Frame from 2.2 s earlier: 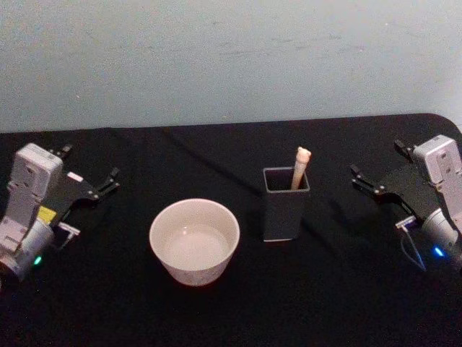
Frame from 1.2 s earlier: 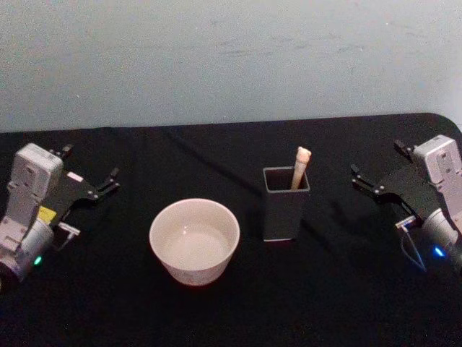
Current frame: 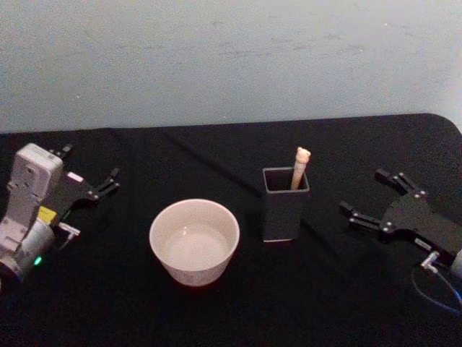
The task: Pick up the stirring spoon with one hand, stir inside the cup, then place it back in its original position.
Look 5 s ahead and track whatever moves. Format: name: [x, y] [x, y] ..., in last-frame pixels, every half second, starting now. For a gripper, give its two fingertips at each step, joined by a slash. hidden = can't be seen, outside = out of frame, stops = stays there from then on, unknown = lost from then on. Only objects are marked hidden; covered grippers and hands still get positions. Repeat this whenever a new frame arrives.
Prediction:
metal spoon with cream handle: [293, 192] [293, 192] [293, 192] [293, 192] [293, 192] [294, 192] [295, 191] [296, 184] [297, 167] [297, 144] [274, 131]
robot's right gripper: [344, 205]/[378, 174] [314, 187]/[347, 159] [295, 171]/[327, 146] [289, 168]/[321, 145] [290, 169]/[321, 146] [295, 164]/[315, 149] [303, 159]/[310, 154] [302, 160]/[310, 155] [305, 149]/[312, 145] [315, 104]/[322, 100] [293, 81]/[300, 77]

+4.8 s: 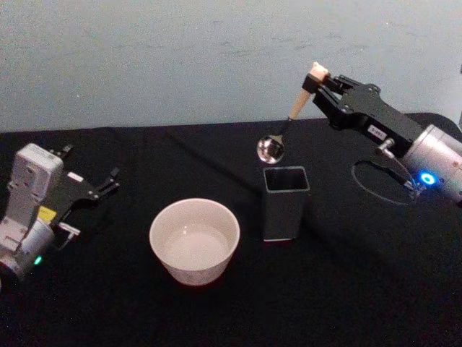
metal spoon with cream handle: [292, 116] [248, 154] [221, 197] [198, 225] [192, 218] [198, 197] [214, 221] [202, 228] [186, 216] [201, 207] [205, 225]
robot's right gripper: [310, 78]/[317, 74] [259, 114]/[266, 108] [224, 170]/[229, 161] [198, 200]/[203, 191] [174, 194]/[180, 185] [194, 169]/[200, 160] [219, 192]/[225, 183] [195, 208]/[200, 199] [181, 187]/[187, 179] [207, 175]/[213, 167] [211, 198]/[216, 189]

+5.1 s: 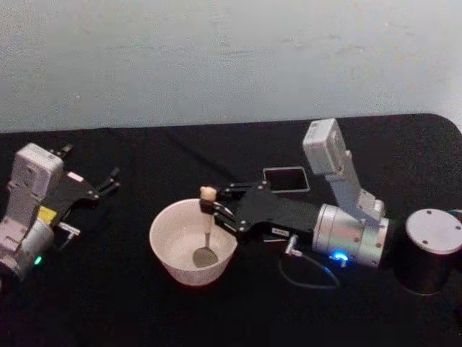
metal spoon with cream handle: [206, 229] [184, 216] [208, 192] [213, 214] [194, 224] [189, 207] [210, 210] [215, 197] [241, 150] [282, 120] [302, 132]
robot's right gripper: [205, 202]/[210, 193] [179, 185]/[185, 177] [206, 162]/[213, 155] [218, 193]/[224, 185] [188, 198]/[194, 190] [186, 172]/[192, 165] [211, 181]/[217, 173] [213, 170]/[220, 163] [250, 108]/[258, 104] [305, 75]/[313, 73] [325, 93]/[332, 89]

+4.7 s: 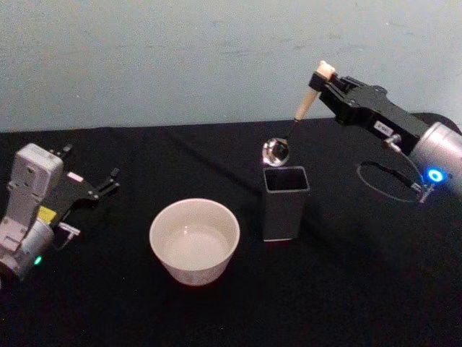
metal spoon with cream handle: [298, 116] [304, 142] [294, 172] [290, 184] [287, 193] stops
robot's right gripper: [319, 78]/[327, 76] [320, 106]/[327, 102] [305, 138]/[312, 134] [298, 156]/[305, 152] [296, 164]/[303, 160] [296, 165]/[303, 161] [296, 165]/[303, 161] [289, 168]/[308, 156] [284, 172]/[314, 153] [292, 132]/[328, 115] [338, 117]/[383, 102]

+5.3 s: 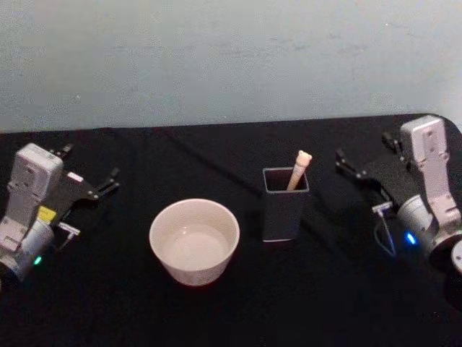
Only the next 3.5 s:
robot's right gripper: [343, 156]/[386, 140] [342, 167]/[384, 151] stops

